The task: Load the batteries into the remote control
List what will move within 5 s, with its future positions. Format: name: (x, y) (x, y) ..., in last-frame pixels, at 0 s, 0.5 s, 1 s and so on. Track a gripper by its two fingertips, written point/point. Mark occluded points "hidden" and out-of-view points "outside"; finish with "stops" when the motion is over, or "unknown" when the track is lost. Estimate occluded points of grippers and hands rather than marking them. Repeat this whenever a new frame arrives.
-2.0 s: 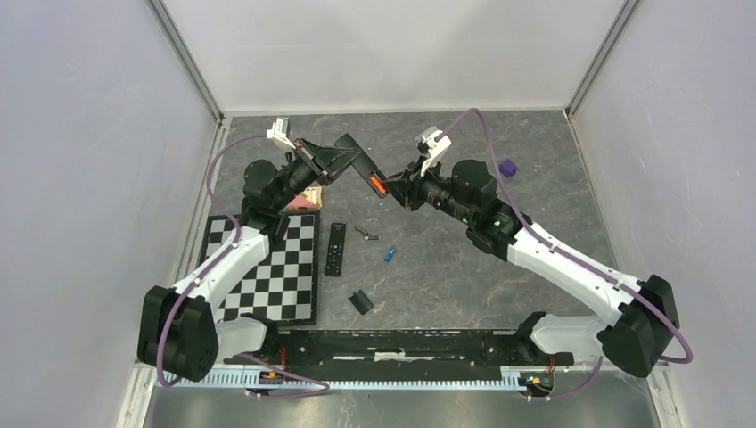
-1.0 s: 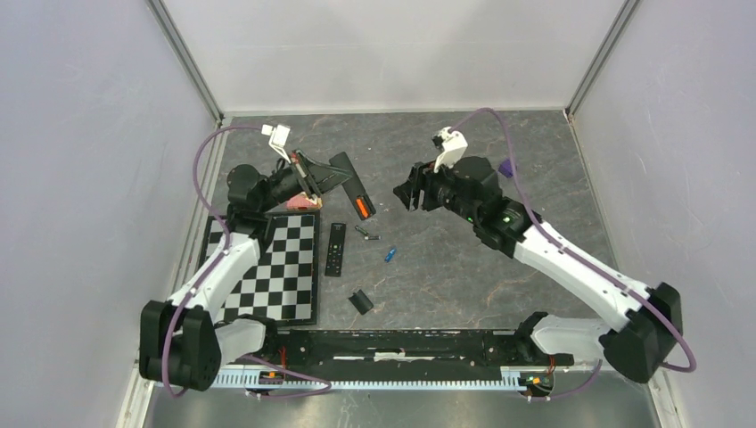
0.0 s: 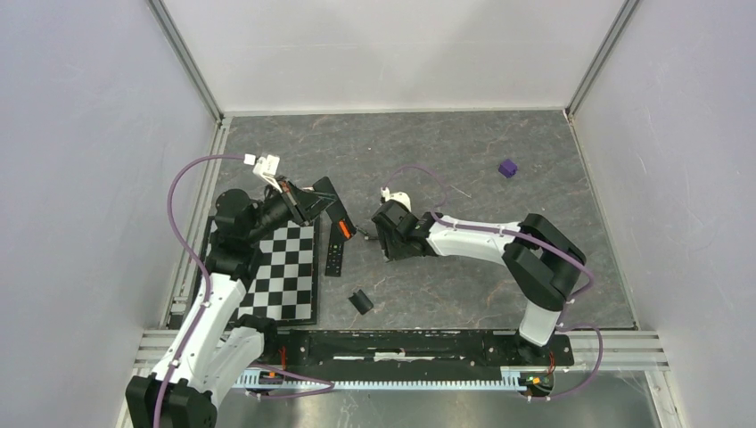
black remote control with battery compartment: (334, 208) (331, 209) (331, 211) (342, 203) (364, 205) (376, 206) (376, 206) (376, 207) (376, 207) (378, 207) (379, 198)
orange battery: (344, 229) (341, 231) (340, 232) (351, 224) (374, 225) (385, 225) (385, 225) (384, 226) (385, 226) (387, 224) (389, 215)
robot's left gripper: (334, 195)/(334, 195) (331, 196)/(331, 196) (330, 197)/(330, 197) (344, 190)/(344, 190) (376, 199)/(376, 199) (376, 192)/(376, 192) (376, 192)/(376, 192) (376, 193)/(376, 193) (376, 193)/(376, 193) (377, 193)/(377, 193) (377, 183)/(377, 183)
robot's right gripper: (387, 254)/(403, 250) (393, 259)/(401, 257) (396, 256)/(396, 256) (407, 236)/(407, 236) (398, 223)/(398, 223) (394, 227)/(394, 227) (394, 228)/(394, 228) (393, 229)/(394, 228) (392, 228)/(398, 225) (387, 219)/(402, 214) (394, 211)/(415, 216)

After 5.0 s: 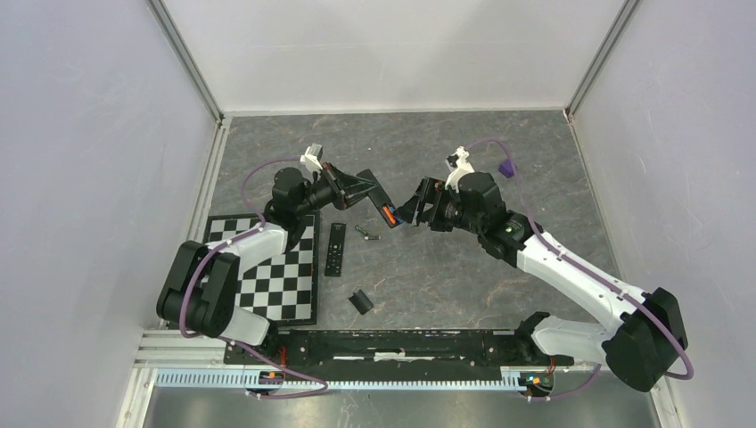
black remote control with battery compartment: (379, 199) (377, 187) (376, 184) (376, 183) (376, 179) (375, 177) (374, 175) (374, 177) (374, 180) (373, 184) (342, 192)
orange battery: (389, 216) (389, 203) (389, 201) (390, 200) (389, 195) (388, 191) (387, 189) (386, 192) (385, 199) (384, 205) (354, 211)
blue battery: (395, 215) (393, 201) (393, 199) (393, 197) (393, 191) (393, 187) (391, 186) (391, 188) (391, 197) (390, 204) (359, 210)
robot's left gripper: (377, 185)/(377, 185) (374, 172)/(374, 172) (374, 170)/(374, 170) (374, 169)/(374, 169) (373, 166)/(373, 166) (371, 163)/(371, 163) (371, 162)/(371, 162) (372, 161)/(372, 161) (371, 166)/(371, 166) (371, 168)/(371, 168) (337, 173)/(337, 173)
robot's right gripper: (394, 212)/(417, 216) (393, 197)/(408, 207) (393, 196)/(404, 204) (386, 193)/(398, 205) (396, 195)/(402, 202) (399, 189)/(400, 192) (395, 190)/(395, 191) (390, 193)/(394, 201) (393, 195)/(396, 198) (385, 192)/(390, 195) (389, 212)/(406, 205)

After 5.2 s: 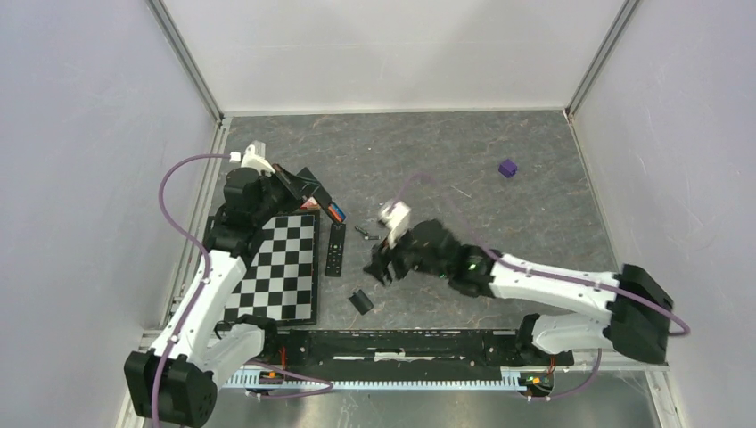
black remote control with battery compartment: (321, 196) (310, 202) (308, 203) (309, 203) (315, 203) (320, 203) (320, 204) (319, 204) (319, 204) (326, 206) (358, 210)
orange battery: (333, 214) (323, 220) (321, 220) (323, 220) (328, 221) (331, 221) (330, 222) (329, 222) (330, 222) (336, 225) (365, 228)
blue battery: (338, 213) (327, 218) (325, 218) (327, 218) (332, 218) (335, 219) (334, 219) (333, 220) (333, 220) (340, 222) (369, 226)
black battery cover: (361, 301) hidden hidden hidden hidden (374, 283) hidden hidden hidden hidden (399, 260)
robot's left gripper: (317, 183)/(317, 183) (304, 189)/(304, 189) (302, 190)/(302, 190) (302, 190)/(302, 190) (311, 194)/(311, 194) (314, 190)/(314, 190) (315, 192)/(315, 192) (314, 191)/(314, 191) (313, 191)/(313, 191) (318, 192)/(318, 192) (352, 199)/(352, 199)
robot's right gripper: (364, 268)/(378, 250) (361, 326)/(364, 309) (359, 311)/(362, 301) (360, 301)/(360, 301) (376, 268)/(376, 268) (379, 275)/(383, 266) (375, 291)/(377, 278) (374, 292)/(375, 283) (380, 279)/(380, 279) (404, 259)/(404, 259) (409, 253)/(418, 250)

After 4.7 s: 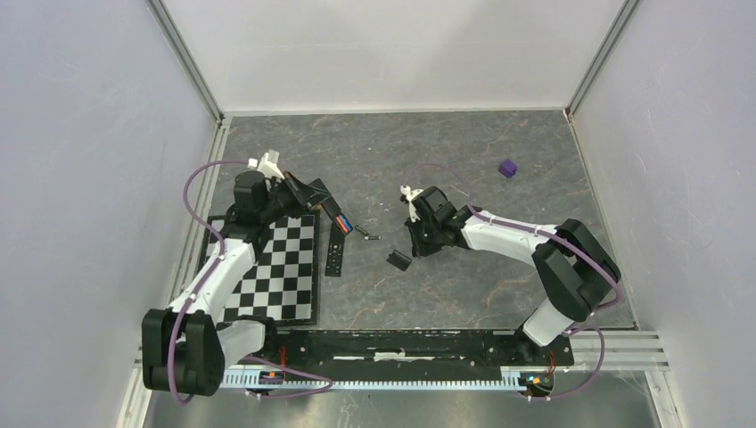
black remote control with battery compartment: (332, 207) (377, 213) (391, 214) (389, 220) (389, 220) (389, 220) hidden (389, 220) stops
orange battery: (341, 226) (383, 231) (400, 230) (399, 233) hidden hidden hidden hidden hidden hidden (399, 233)
blue battery: (345, 223) (388, 228) (404, 227) (403, 231) hidden hidden hidden hidden hidden hidden (403, 231)
black battery cover: (399, 260) (399, 260) (399, 260) (399, 260) hidden hidden hidden (374, 252) (370, 243) (365, 240) (366, 231)
robot's left gripper: (328, 194)/(328, 194) (375, 200)/(375, 199) (389, 202)/(390, 200) (375, 213)/(386, 203) (354, 216)/(374, 198) (322, 210)/(343, 193) (319, 229)/(338, 216) (348, 243)/(363, 234) (364, 241)/(369, 234) (363, 236)/(363, 236) (361, 225)/(361, 225)
robot's right gripper: (413, 254)/(413, 254) (409, 256)/(421, 251) (411, 262)/(423, 256) (410, 265)/(427, 254) (397, 276)/(413, 257) (395, 271)/(407, 257) (397, 267)/(404, 259) (379, 264)/(385, 256) (365, 252)/(370, 245) (364, 250)/(376, 233) (378, 264)/(384, 233)

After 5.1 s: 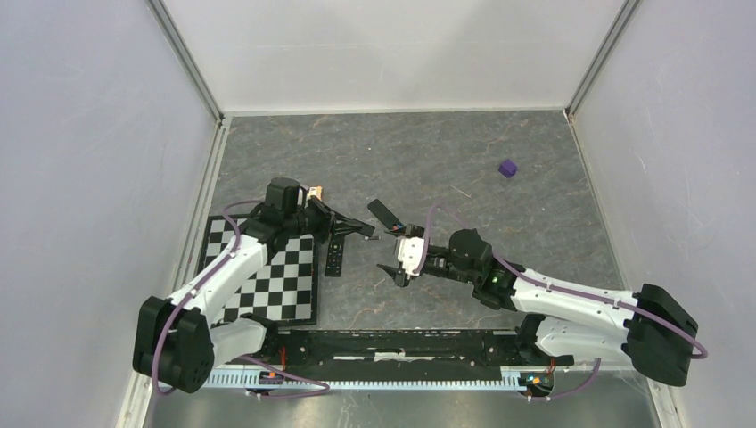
black battery cover: (366, 229) (370, 231) (371, 231) (374, 233) (394, 224) (398, 249) (401, 233) (402, 226) (400, 231) stops
robot's left gripper: (361, 225)/(361, 225) (361, 225)/(361, 225) (361, 225)/(361, 225) (360, 228)/(361, 221) (340, 223)/(352, 198) (345, 221)/(363, 206) (352, 210)/(369, 197) (357, 206)/(371, 194) stops
robot's right gripper: (377, 262)/(383, 232) (368, 250)/(371, 232) (364, 238)/(365, 232) (362, 231)/(362, 231) (381, 219)/(381, 219) (403, 247)/(403, 247) (405, 232)/(405, 232) stops

